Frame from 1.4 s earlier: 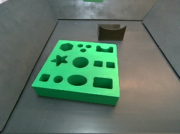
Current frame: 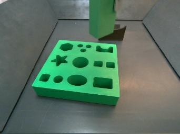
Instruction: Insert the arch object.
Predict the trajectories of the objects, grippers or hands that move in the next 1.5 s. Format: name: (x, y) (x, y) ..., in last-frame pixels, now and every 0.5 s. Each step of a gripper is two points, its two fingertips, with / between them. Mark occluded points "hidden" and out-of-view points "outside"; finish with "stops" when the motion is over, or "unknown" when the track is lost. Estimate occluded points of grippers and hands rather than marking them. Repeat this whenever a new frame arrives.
green arch block: (102, 15) (106, 22) (106, 31) (106, 35)
robot gripper: (116, 11)/(106, 8) (118, 21)/(109, 18) (116, 32)/(111, 27) (114, 36)/(113, 31)

